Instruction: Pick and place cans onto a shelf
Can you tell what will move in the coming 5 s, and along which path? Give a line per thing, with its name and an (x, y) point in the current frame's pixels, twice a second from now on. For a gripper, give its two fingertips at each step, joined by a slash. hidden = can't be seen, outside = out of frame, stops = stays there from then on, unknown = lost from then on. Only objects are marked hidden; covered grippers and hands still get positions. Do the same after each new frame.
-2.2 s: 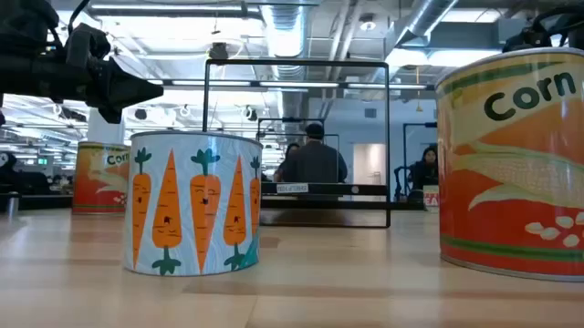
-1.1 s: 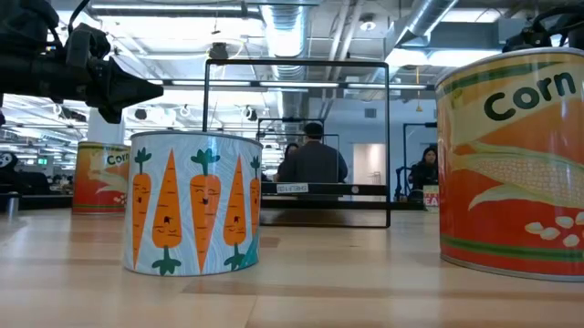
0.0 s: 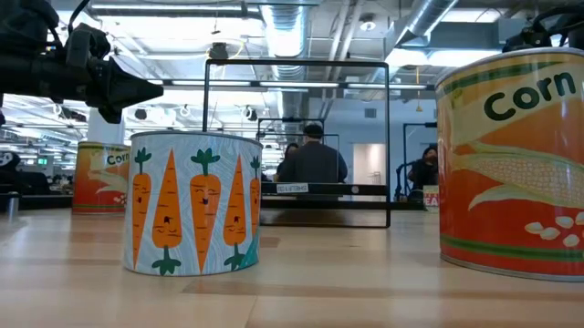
peaches can: hidden hidden hidden hidden hidden hidden hidden hidden hidden (335, 141) (322, 159)
robot's right gripper: (444, 101)/(444, 102) (444, 100)/(444, 101) (445, 79)/(445, 80) (446, 85)/(446, 85) (450, 99)/(450, 99) (489, 117)/(491, 119) (484, 154)/(491, 151) (480, 156)/(480, 156) (398, 94)/(398, 94) (338, 123)/(338, 123) (327, 136)/(327, 136)

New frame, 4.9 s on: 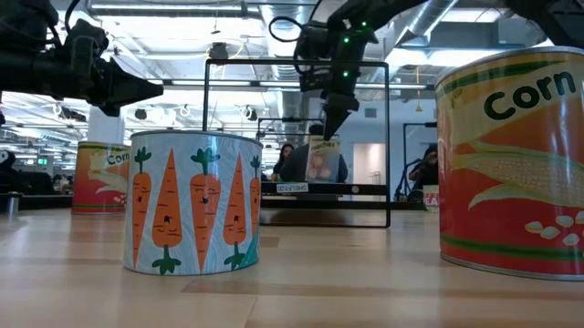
green peas can: (438, 199) (438, 199) (438, 199) (438, 199) (438, 199) (438, 199) (438, 199) (438, 199) (438, 199) (437, 199) (433, 186)
robot's left gripper: (162, 91)/(162, 91) (162, 91)/(162, 91) (162, 91)/(162, 91) (162, 91)/(162, 91) (162, 92)/(162, 92) (162, 89)/(162, 89) (162, 89)/(162, 89) (165, 104)/(165, 104) stops
robot's right gripper: (329, 137)/(329, 137) (327, 136)/(327, 136) (328, 140)/(327, 139) (323, 139)/(323, 137) (331, 105)/(331, 104) (345, 115)/(345, 115) (367, 111)/(367, 112) (412, 140)/(412, 140) (435, 162)/(438, 161) (430, 181)/(434, 178) (434, 182)/(434, 182)

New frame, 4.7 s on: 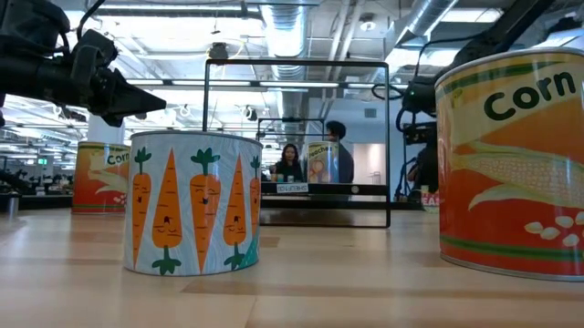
green peas can: (437, 199) (431, 178) (363, 164) (330, 163) (327, 168) stops
robot's left gripper: (165, 105)/(165, 105) (165, 105)/(165, 105) (165, 105)/(165, 105) (165, 106)/(165, 106) (165, 106)/(165, 106) (164, 107)/(164, 107) (165, 93)/(165, 93) (167, 102)/(167, 102) (177, 98)/(177, 98) (173, 115)/(173, 115) (135, 124)/(135, 124)
robot's right gripper: (431, 189)/(434, 186) (424, 162)/(424, 162) (347, 129)/(347, 129) (326, 153)/(326, 153) (324, 153)/(325, 152) (329, 115)/(329, 115) (369, 86)/(369, 86) (400, 82)/(400, 82) (411, 89)/(410, 89) stops

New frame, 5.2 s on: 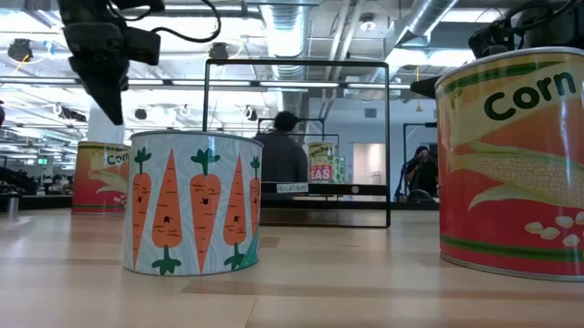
corn can: (103, 178) (103, 178) (138, 158) (224, 123) (293, 122) (329, 150) (328, 152) (327, 153) (328, 153) (333, 153) (337, 153)
robot's left gripper: (120, 124)/(120, 124) (114, 148)/(112, 148) (115, 150)/(115, 150) (219, 74)/(219, 74) (304, 102)/(304, 102) (324, 121)/(324, 121) (325, 120)/(325, 120) (326, 120)/(326, 120) (333, 122)/(333, 122) (341, 124)/(341, 124) (349, 130)/(349, 130)

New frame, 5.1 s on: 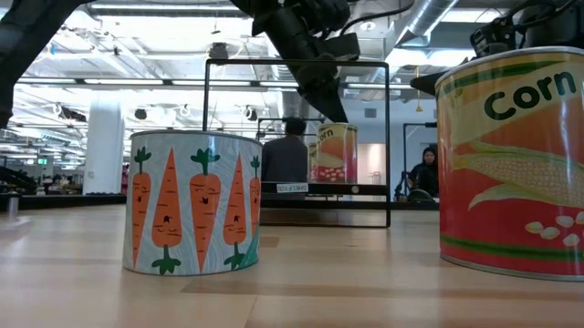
pink and teal can: hidden hidden hidden hidden hidden hidden hidden hidden (402, 114) (351, 147) (343, 157)
robot's left gripper: (346, 129)/(346, 129) (339, 122)/(339, 122) (329, 82)/(329, 82) (282, 62)/(282, 62) (264, 82)/(264, 82) (262, 86)/(262, 86) (262, 89)/(262, 89) (261, 93)/(261, 93) (257, 103)/(257, 103) stops
robot's right gripper: (412, 81)/(412, 81) (412, 81)/(412, 81) (413, 76)/(413, 76) (462, 66)/(461, 66) outside outside outside outside (396, 96)/(396, 97) (353, 133)/(353, 133) (355, 140)/(354, 141)

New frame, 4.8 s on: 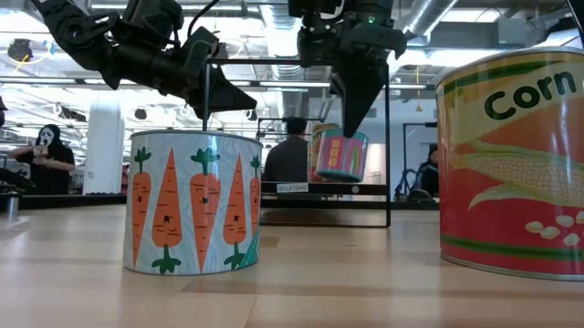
robot's left gripper: (256, 105)/(256, 105) (256, 105)/(256, 105) (256, 107)/(256, 107) (256, 106)/(256, 106) (249, 101)/(249, 101) (213, 45)/(213, 45) outside outside (479, 20)/(486, 11) (474, 53)/(475, 49) (462, 78)/(459, 79)
robot's right gripper: (355, 142)/(355, 142) (356, 140)/(353, 140) (367, 76)/(363, 78) (380, 73)/(380, 73) (398, 101)/(398, 101) (408, 87)/(408, 87) (416, 79)/(416, 80) (425, 81)/(424, 81) stops

